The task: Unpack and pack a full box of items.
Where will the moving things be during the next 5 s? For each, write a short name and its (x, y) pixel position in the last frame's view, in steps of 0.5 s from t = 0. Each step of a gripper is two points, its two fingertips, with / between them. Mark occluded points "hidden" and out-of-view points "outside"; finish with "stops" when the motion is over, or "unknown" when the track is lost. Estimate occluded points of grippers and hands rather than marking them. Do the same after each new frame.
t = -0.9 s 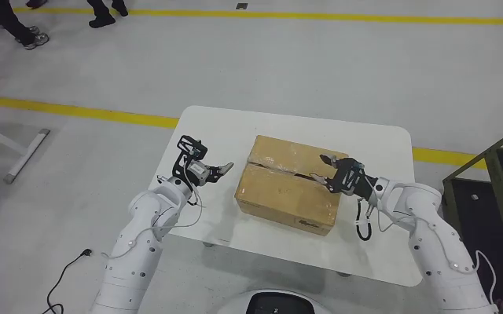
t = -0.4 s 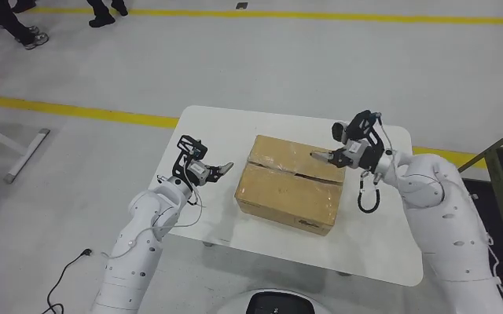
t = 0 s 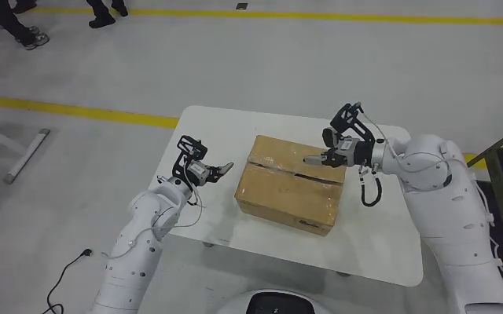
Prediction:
right gripper: (303, 160)/(325, 134) (293, 151)/(318, 132) (289, 155)/(312, 137) (285, 159)/(307, 143) (288, 156)/(297, 148) (293, 144)/(295, 141) (303, 154)/(306, 151) (311, 165)/(313, 162) (315, 171)/(317, 168) (316, 173)/(319, 170) (316, 177)/(322, 170)

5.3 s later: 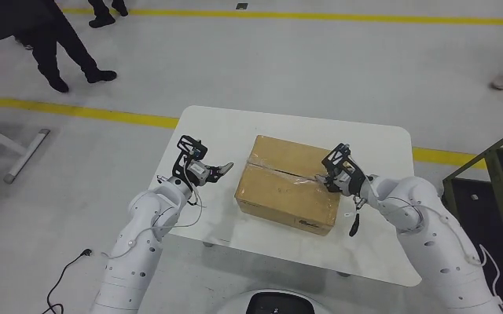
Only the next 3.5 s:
right gripper: (315, 177)/(325, 165) (326, 160)/(332, 155) (317, 157)/(320, 153) (294, 161)/(296, 158) (271, 166)/(273, 162) (275, 170)/(277, 167) (288, 165)/(290, 162) (322, 144)/(325, 141)

